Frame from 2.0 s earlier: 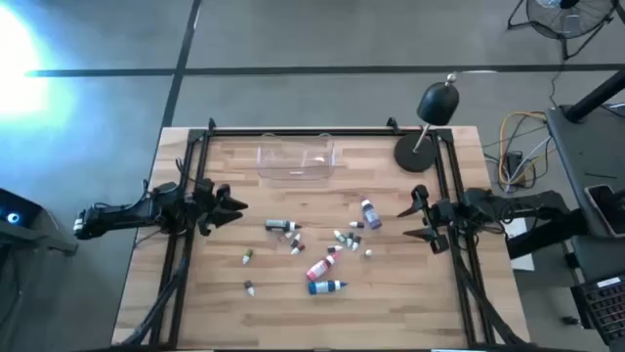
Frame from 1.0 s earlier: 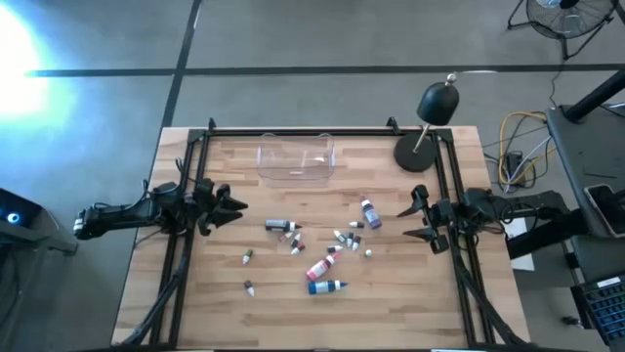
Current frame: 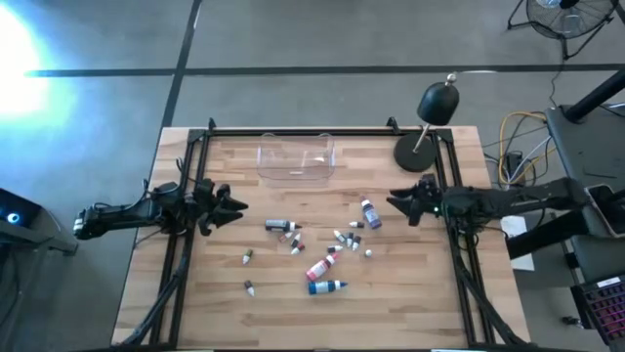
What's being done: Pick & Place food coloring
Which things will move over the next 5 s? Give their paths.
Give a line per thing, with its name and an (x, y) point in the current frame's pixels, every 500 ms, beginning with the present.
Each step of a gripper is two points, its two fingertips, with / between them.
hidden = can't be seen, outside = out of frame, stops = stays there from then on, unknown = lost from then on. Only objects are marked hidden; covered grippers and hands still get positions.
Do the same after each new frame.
purple food coloring bottle: (370, 213) (370, 213) (370, 213) (370, 213) (371, 213) (371, 213) (365, 195) (344, 175) (319, 154) stops
robot's right gripper: (385, 198)/(389, 192) (380, 206)/(392, 200) (364, 207)/(377, 200) (360, 209)/(374, 200) (361, 207)/(372, 203) (363, 206)/(371, 203) (356, 187)/(362, 186) (330, 154)/(335, 151) (313, 149)/(319, 145) (312, 155)/(318, 151) (320, 163)/(326, 158)

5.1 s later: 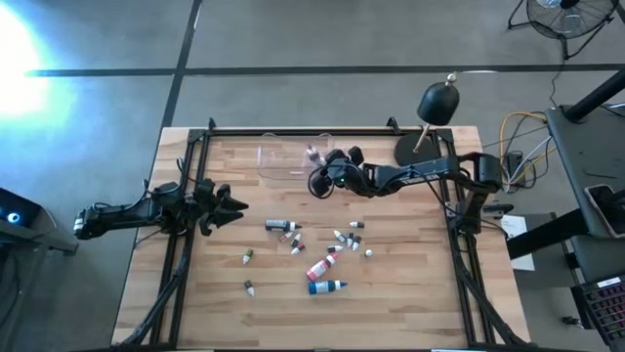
purple food coloring bottle: (315, 156) (312, 158) (309, 159) (309, 161) (311, 165) (314, 168) (314, 169) (313, 168) (312, 166) (303, 151) (295, 141)
clear plastic bin: (296, 157) (296, 157) (296, 157) (299, 157) (303, 156) (308, 156) stops
robot's right gripper: (319, 164)/(326, 159) (313, 164)/(318, 158) (297, 162)/(302, 154) (303, 163)/(308, 155) (318, 173)/(323, 166) (314, 163)/(319, 157) (312, 169)/(319, 160) (318, 179)/(325, 169) (322, 175)/(326, 169) (315, 155)/(319, 149) (304, 156)/(307, 150)

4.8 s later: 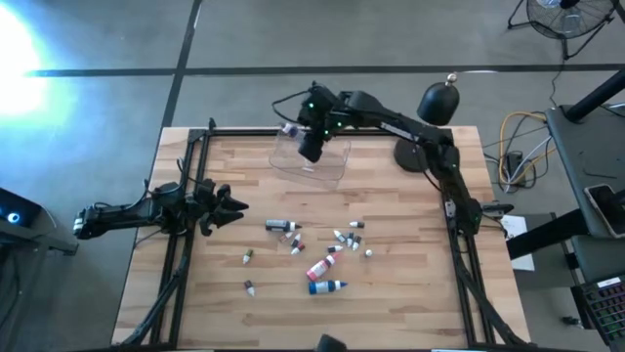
purple food coloring bottle: (292, 131) (300, 156) (301, 162) (301, 168) (302, 172) (302, 173) (303, 173) (303, 173) (303, 170) (299, 161) (287, 154)
robot's left gripper: (248, 209)/(245, 215) (248, 207)/(246, 213) (236, 175)/(232, 175) (243, 164)/(242, 165) (275, 160)/(278, 165) (283, 156)/(283, 161) (296, 159)/(297, 164) (297, 161)/(298, 164) (297, 160)/(298, 163) (292, 149)/(295, 152) (282, 146)/(286, 148)
robot's right gripper: (304, 145)/(307, 139) (308, 169)/(311, 163) (308, 171)/(312, 167) (307, 177)/(310, 172) (305, 187)/(308, 181) (305, 185)/(308, 180) (305, 185)/(309, 179) (305, 185)/(309, 180) (307, 188)/(312, 182) (327, 199)/(335, 188) (325, 193)/(335, 184)

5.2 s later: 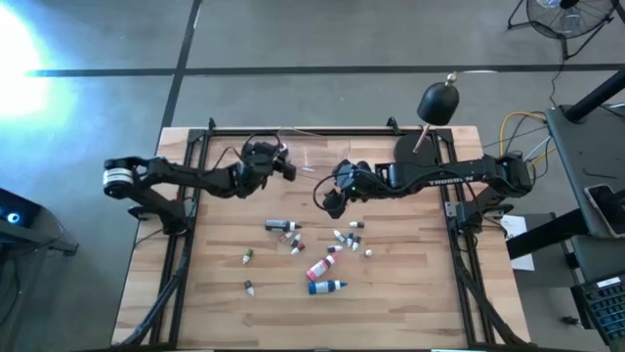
blue food coloring bottle: (326, 286) (326, 286) (326, 286) (326, 286) (326, 286) (326, 286) (326, 286) (326, 286) (326, 286) (324, 282) (321, 260)
robot's left gripper: (282, 147)/(286, 149) (283, 152)/(287, 154) (280, 155)/(287, 157) (284, 149)/(291, 151) (288, 150)/(294, 154) (273, 216)/(274, 223) (260, 233)/(261, 241) (255, 235)/(256, 243) stops
robot's right gripper: (325, 193)/(335, 184) (326, 193)/(335, 184) (327, 194)/(336, 184) (327, 194)/(336, 184) (327, 196)/(335, 187) (331, 218)/(333, 204) (349, 247)/(348, 234) (346, 289)/(343, 276) (335, 292)/(334, 279) (336, 288)/(336, 281) (329, 272)/(331, 267)

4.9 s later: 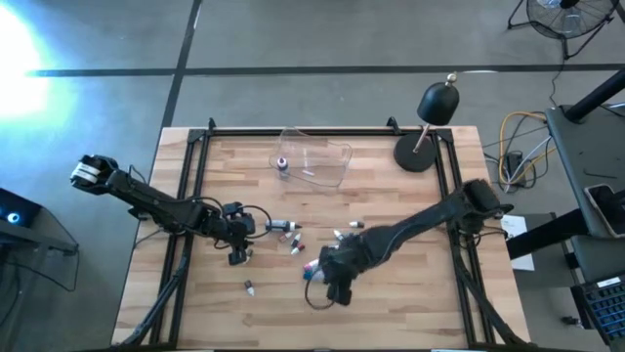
blue food coloring bottle: (321, 276) (332, 231) (354, 227) (376, 222) (395, 238) (410, 278) (410, 288) stops
robot's left gripper: (254, 235)/(255, 243) (255, 232)/(257, 240) (255, 228)/(257, 235) (256, 226)/(258, 234) (256, 225)/(258, 233) (256, 225)/(258, 232) (256, 225)/(258, 232) (256, 225)/(258, 232) (256, 225)/(258, 232) (260, 230)/(264, 236) (262, 232)/(267, 236)
robot's right gripper: (331, 281)/(333, 275) (331, 207)/(336, 207) (367, 184)/(372, 182) (388, 215)/(393, 211) (396, 244)/(402, 240) (414, 283)/(420, 280) (413, 292)/(421, 286) (402, 288)/(412, 279) (378, 277)/(386, 262) (409, 273)/(425, 269) (413, 288)/(430, 285)

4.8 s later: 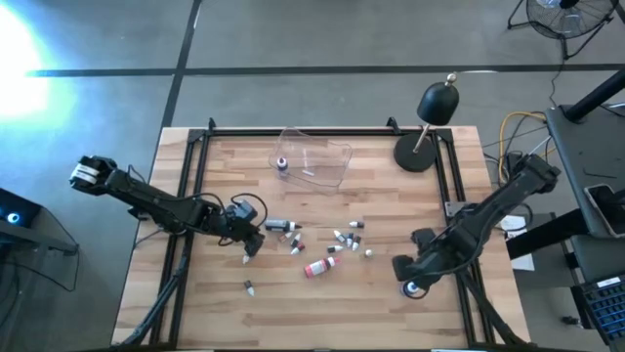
blue food coloring bottle: (409, 288) (409, 288) (409, 288) hidden hidden hidden (376, 232) (345, 165) hidden hidden hidden
robot's left gripper: (262, 232)/(266, 237) (263, 232)/(267, 236) (264, 231)/(268, 236) (263, 231)/(268, 236) (264, 231)/(268, 236) (264, 231)/(268, 236) (263, 237)/(267, 241) (261, 240)/(266, 243) (259, 224)/(263, 227) (251, 210)/(255, 213) (248, 206)/(251, 209)
robot's right gripper: (411, 277)/(428, 275) (406, 284)/(424, 282) (405, 283)/(422, 280) (407, 295)/(423, 291) (407, 293)/(419, 290) (408, 290)/(415, 288) (381, 234)/(387, 230) (355, 169)/(361, 165) (333, 163)/(338, 159) (331, 171)/(335, 167) (331, 176)/(335, 172)

